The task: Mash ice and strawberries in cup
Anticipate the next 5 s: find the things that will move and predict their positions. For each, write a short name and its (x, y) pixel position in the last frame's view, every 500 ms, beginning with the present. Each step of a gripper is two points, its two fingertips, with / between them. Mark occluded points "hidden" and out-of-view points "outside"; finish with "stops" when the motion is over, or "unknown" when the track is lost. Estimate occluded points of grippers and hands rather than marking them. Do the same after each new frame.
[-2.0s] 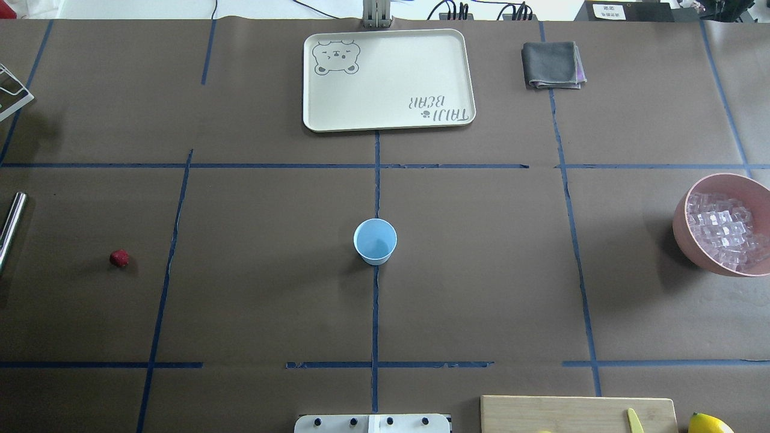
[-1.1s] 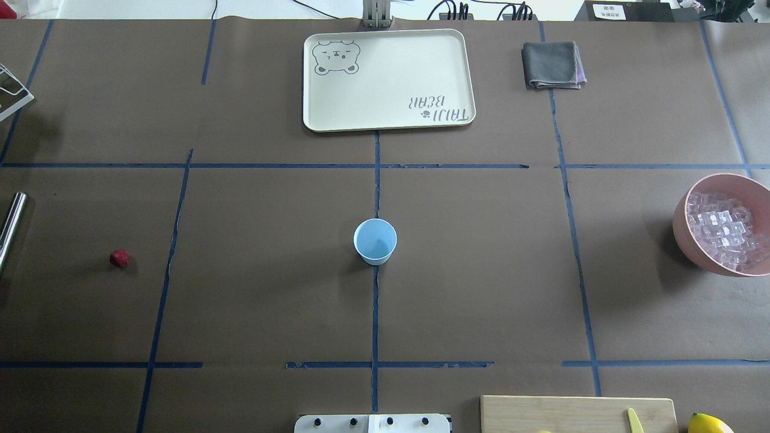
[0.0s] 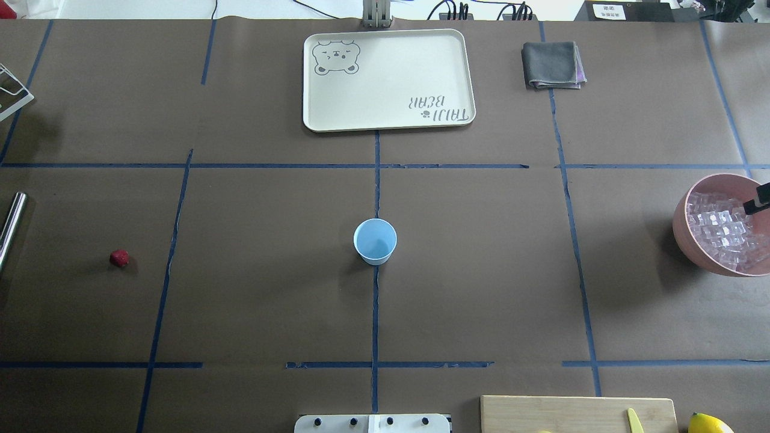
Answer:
clear ice cube: (729, 238) (729, 238) (729, 238) (729, 238) (729, 238) (728, 238) (684, 237) (532, 242) (391, 245) (365, 243) (371, 242)
robot's right gripper: (751, 211)/outside (722, 228)/(766, 238) (717, 233)/(759, 242) (713, 235)/(751, 244) (717, 236)/(743, 242) (721, 235)/(735, 237) (682, 231)/(695, 234) (526, 235)/(540, 241) (379, 241)/(392, 248) (358, 238)/(371, 245) (365, 235)/(380, 244)

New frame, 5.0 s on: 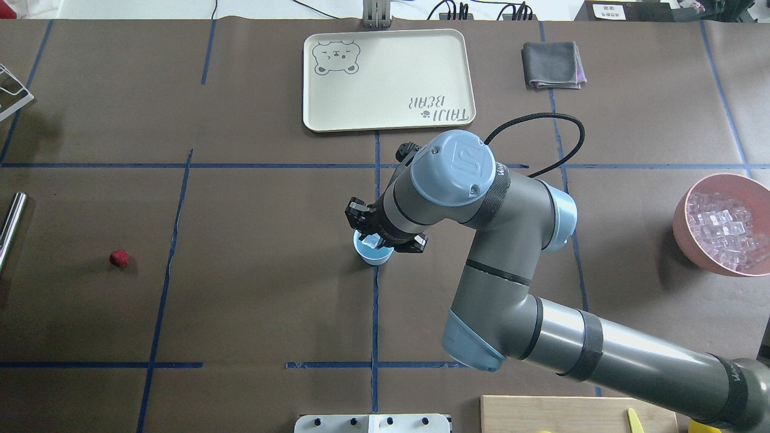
clear ice cube: (722, 219) (722, 219) (722, 219) (722, 219) (722, 219) (722, 219) (722, 219) (722, 222) (709, 225) (611, 226) (513, 226)
robot's right gripper: (363, 234)/(383, 245) (396, 208)/(439, 231) (520, 193)/(566, 205) (640, 198)/(686, 194) (707, 211)/(752, 201) (718, 228)/(762, 220) (717, 231)/(759, 223) (721, 231)/(746, 227) (720, 226)/(733, 224) (676, 215)/(689, 214) (511, 217)/(525, 222)

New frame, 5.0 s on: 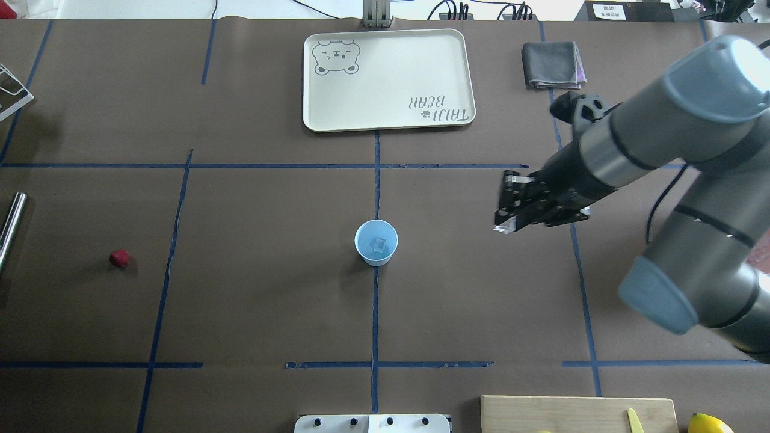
clear ice cube: (505, 226) (430, 238) (379, 247) (378, 246) (374, 246) stops
robot's right gripper: (496, 221)/(510, 225) (381, 242)/(396, 248) (373, 243)/(386, 249) (371, 241)/(385, 247) (368, 238)/(382, 244) (370, 223)/(407, 238) (485, 181)/(532, 194) (624, 197)/(670, 198) (704, 208)/(752, 206) (717, 207)/(767, 211) (708, 204)/(757, 208)

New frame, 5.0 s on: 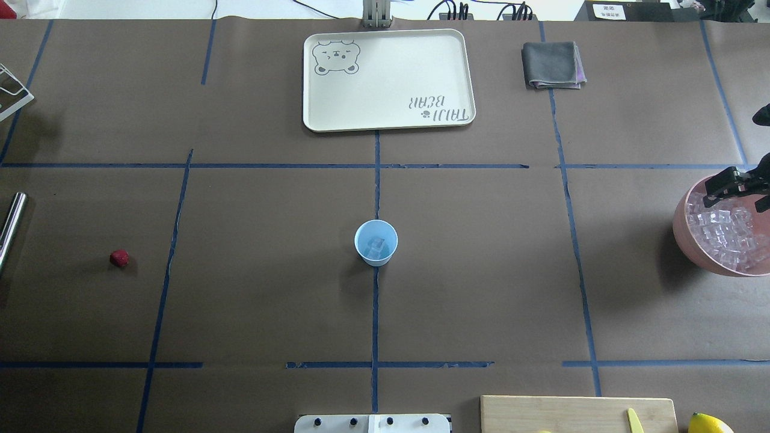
clear ice cube: (718, 218) (718, 218) (718, 218) (719, 219) (669, 216) (589, 212) (506, 212) (396, 245) (373, 245) (369, 240) (373, 249)
robot's right gripper: (707, 204)/(755, 208) (702, 208)/(746, 212) (704, 212)/(742, 215) (708, 215)/(732, 217) (700, 208)/(714, 210) (636, 189)/(650, 191) (493, 209)/(508, 214) (388, 242)/(404, 247) (355, 234)/(370, 240) (362, 232)/(376, 237) (360, 232)/(386, 242)

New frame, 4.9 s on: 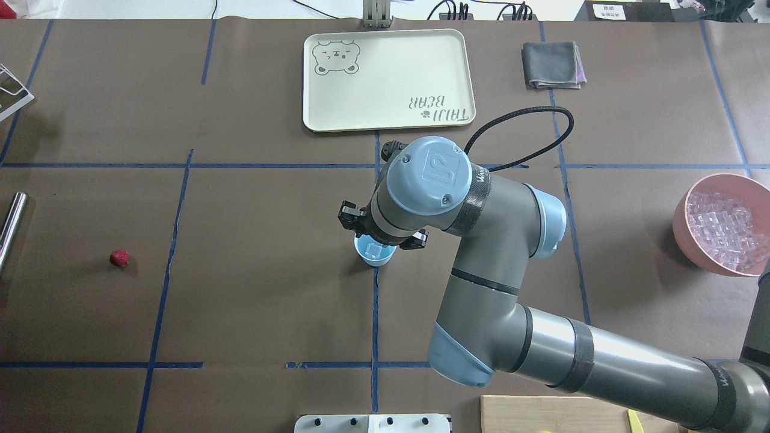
red strawberry: (119, 259) (119, 259) (119, 259) (119, 259) (119, 259) (119, 259) (134, 252) (156, 243) (185, 235) (252, 236) (319, 238)
robot's left gripper: outside outside outside (25, 236)/(69, 236) (80, 248)/(124, 246) (102, 253)/(146, 253) (100, 256)/(141, 256) (116, 256)/(132, 256) (186, 226)/(200, 222) (313, 219)/(327, 211) (366, 229)/(380, 221)
robot's right gripper: (363, 234)/(382, 241) (371, 218)/(419, 236) (490, 172)/(541, 191) (594, 159)/(647, 171) (626, 167)/(679, 174) (628, 169)/(681, 177) (627, 169)/(680, 176) stops

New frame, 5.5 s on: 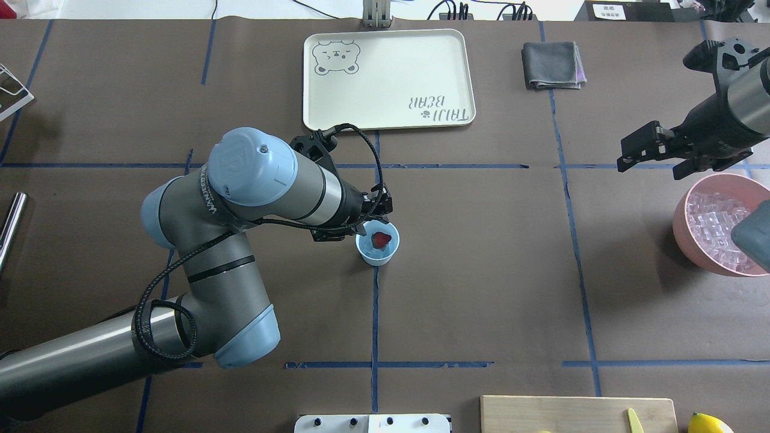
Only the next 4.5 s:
red strawberry: (380, 239) (373, 245) (368, 249) stops
robot's left gripper: (366, 229)/(383, 220) (320, 214)/(361, 191) (155, 163)/(197, 153) (13, 169)/(55, 174) outside/(17, 191) outside/(20, 213) outside/(26, 219) outside/(26, 223) outside/(26, 226) outside/(25, 228)
robot's right gripper: (620, 167)/(672, 174) (621, 167)/(673, 174) (639, 160)/(691, 167) (678, 161)/(731, 163) stops

